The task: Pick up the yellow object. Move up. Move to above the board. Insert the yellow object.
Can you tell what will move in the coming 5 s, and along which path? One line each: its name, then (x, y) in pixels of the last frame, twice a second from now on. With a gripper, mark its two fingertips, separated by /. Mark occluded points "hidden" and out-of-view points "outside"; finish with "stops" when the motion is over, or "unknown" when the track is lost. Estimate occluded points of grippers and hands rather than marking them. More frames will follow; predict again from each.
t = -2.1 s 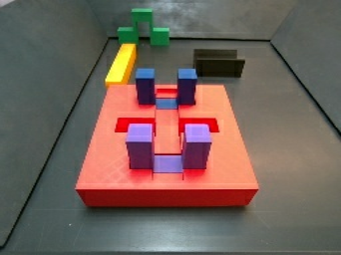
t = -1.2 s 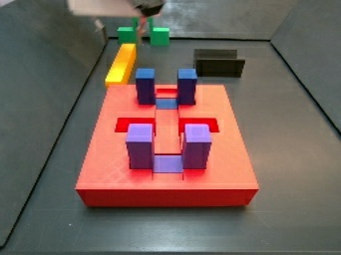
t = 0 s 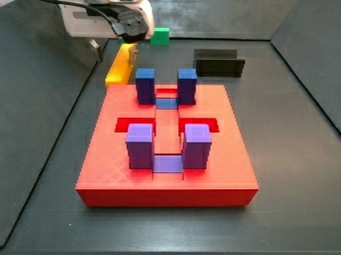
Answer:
yellow bar: (122, 65) (122, 65) (117, 66) (117, 66) (117, 65) (115, 64) (111, 45) (102, 2) hidden hidden hidden
gripper: (132, 63)/(102, 61) (134, 68)/(104, 66) (124, 71)/(111, 71) (125, 71)/(112, 70) (125, 69)/(112, 68) (122, 70)/(109, 69) (120, 56)/(106, 56) (112, 7)/(96, 7) outside outside outside

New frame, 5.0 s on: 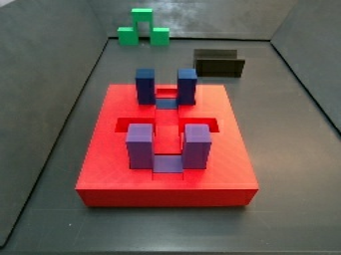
yellow bar: hidden hidden (154, 11) (162, 54) (159, 64) (160, 73) (166, 81) (164, 87) (166, 95) (171, 104) (171, 113)
gripper: outside outside (169, 6)/(136, 5) (175, 55)/(145, 55) (170, 70)/(143, 69) (172, 81)/(146, 81) (176, 85)/(150, 85) (174, 88)/(148, 88) (175, 94)/(149, 94) (180, 100)/(154, 101) (182, 106)/(157, 106)

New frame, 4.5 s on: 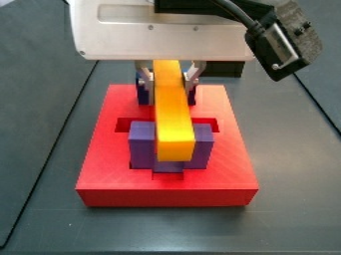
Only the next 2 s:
yellow bar: (171, 104) (171, 113) (171, 123) (170, 125) (168, 125)
gripper: (180, 100)/(154, 101) (182, 106)/(157, 106) (179, 124)/(156, 123) stops

